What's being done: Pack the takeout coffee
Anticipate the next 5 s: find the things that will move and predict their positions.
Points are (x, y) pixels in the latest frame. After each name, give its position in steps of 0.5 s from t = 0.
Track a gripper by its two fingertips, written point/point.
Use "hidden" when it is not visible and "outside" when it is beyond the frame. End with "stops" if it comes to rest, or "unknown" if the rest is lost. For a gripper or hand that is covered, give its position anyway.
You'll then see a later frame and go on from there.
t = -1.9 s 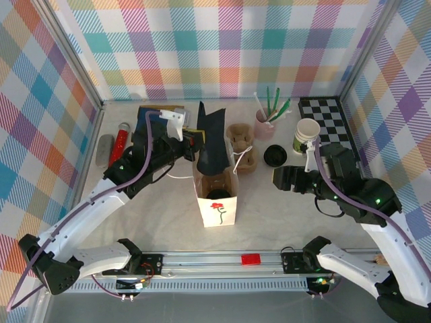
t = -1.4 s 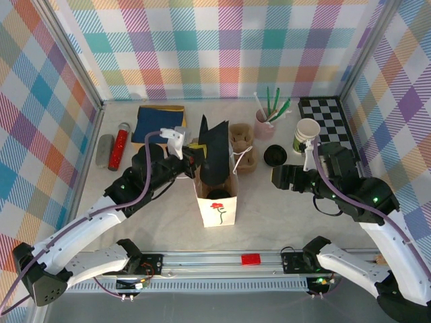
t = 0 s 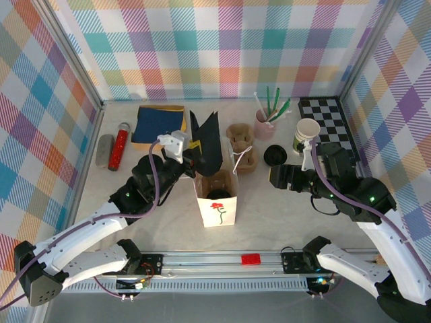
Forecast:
black napkin: (207, 143) (206, 145) (205, 147) (206, 150) (206, 153) (207, 154) stops
robot's left gripper: (199, 141)/(199, 142) (198, 142)/(198, 142) (198, 145)/(198, 145) (197, 151)/(198, 151) (199, 153)/(199, 153) (199, 153)/(199, 153) (200, 154)/(201, 154) stops
robot's right gripper: (272, 172)/(291, 172) (269, 173)/(288, 174) (270, 177)/(288, 178) (269, 176)/(287, 176) (268, 175)/(286, 176) (268, 175)/(286, 175) (266, 176)/(283, 176) (263, 167)/(281, 163) (252, 170)/(271, 165) (244, 170)/(265, 163) (242, 168)/(264, 160)

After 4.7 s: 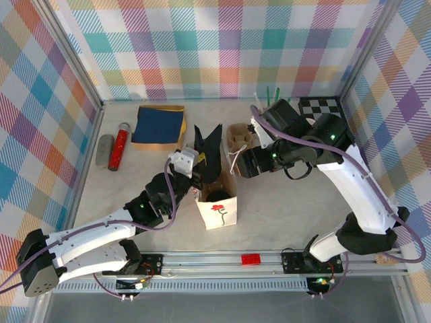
black napkin: (209, 154) (211, 154) (210, 154) (209, 153) (209, 153) (212, 160) (213, 166) (215, 168) (218, 171) (219, 177) (217, 177)
robot's left gripper: (203, 154)/(203, 154) (203, 153)/(203, 153) (202, 153)/(203, 153) (202, 153)/(202, 153) (202, 153)/(202, 153) (199, 152)/(205, 155) (198, 152)/(206, 155) (195, 151)/(207, 156) (191, 148)/(211, 157) (189, 147)/(210, 156) (180, 145)/(207, 153)
robot's right gripper: (243, 167)/(265, 160) (240, 168)/(262, 160) (233, 165)/(255, 157) (231, 167)/(253, 158) (229, 167)/(251, 158) (228, 168)/(250, 158) (228, 168)/(250, 159) stops

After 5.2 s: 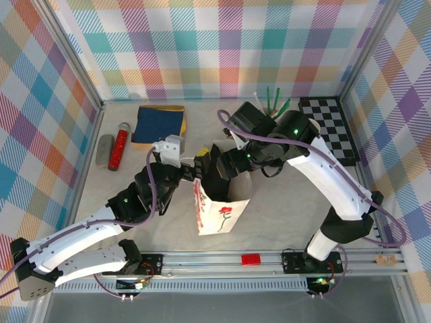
black napkin: (216, 176) (208, 192) (199, 192) (198, 191) (195, 186) (189, 178) (187, 175) (187, 175) (188, 175) (193, 173) (205, 171)
white paper bag with rose print: (222, 190) (205, 190) (199, 187) (198, 187) (192, 185) (183, 182) (179, 181) (179, 181) (180, 181) (185, 180) (197, 179)
coffee cup with black lid: hidden (196, 205) (191, 203) (191, 203) (187, 201) (179, 199) (176, 198) (176, 198) (177, 198) (183, 197) hidden
robot's left gripper: (177, 141)/(205, 148) (173, 144)/(201, 150) (169, 148)/(193, 151) (168, 141)/(179, 142) (164, 139)/(184, 140) (154, 126)/(181, 127) (122, 122)/(151, 118) (126, 145)/(147, 137) (139, 145)/(144, 143) (148, 145)/(148, 145) (159, 150)/(160, 150)
robot's right gripper: (225, 170)/(247, 160) (223, 174)/(245, 163) (221, 176)/(243, 166) (215, 178)/(236, 168) (209, 176)/(229, 165) (210, 174)/(231, 163) (207, 169)/(230, 160) (196, 165)/(218, 160) (201, 162)/(202, 162) (207, 160)/(208, 160) (224, 147)/(224, 147)

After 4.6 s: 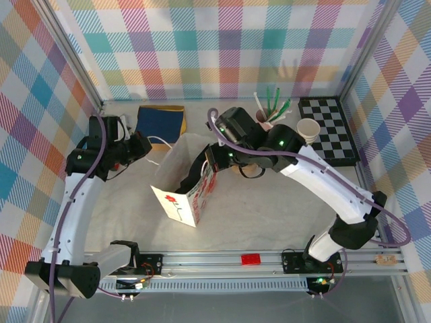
black napkin: (195, 172) (208, 170) (213, 171) (217, 171) stops
white paper bag with rose print: (186, 180) (199, 179) (207, 178) (215, 177) stops
brown pulp cup carrier: hidden (205, 188) (211, 187) (216, 187) stops
robot's left gripper: (148, 145)/(149, 145) (164, 153)/(164, 153) (163, 154)/(172, 150) (154, 146)/(172, 139) (135, 139)/(157, 134) (118, 146)/(146, 140) (115, 158)/(144, 152) (116, 164)/(145, 159) (126, 169)/(153, 166) (124, 175)/(150, 171) (120, 183)/(146, 178)
robot's right gripper: (211, 155)/(211, 155) (227, 145)/(227, 145) (236, 145)/(239, 144) (225, 148)/(249, 140) (245, 141)/(274, 132) (276, 142)/(308, 135) (285, 160)/(316, 153) (287, 172)/(317, 169) (291, 178)/(320, 177) (290, 183)/(317, 182) (289, 185)/(316, 184)

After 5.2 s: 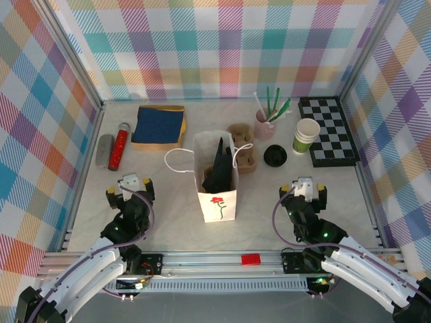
robot's left gripper: (115, 187)/(142, 180) (107, 190)/(134, 180) (111, 187)/(137, 178) (112, 183)/(138, 174) (114, 179)/(138, 170) (116, 177)/(140, 168) (119, 173)/(143, 164) (125, 169)/(149, 162) (134, 165)/(158, 162) (136, 164)/(161, 163) (136, 161)/(160, 160)
robot's right gripper: (288, 186)/(316, 185) (287, 186)/(314, 184) (292, 179)/(319, 180) (291, 173)/(317, 174) (288, 168)/(314, 168) (286, 165)/(311, 165) (285, 161)/(310, 161) (281, 161)/(305, 159) (280, 163)/(303, 160) (287, 148)/(310, 148) (285, 154)/(308, 154)

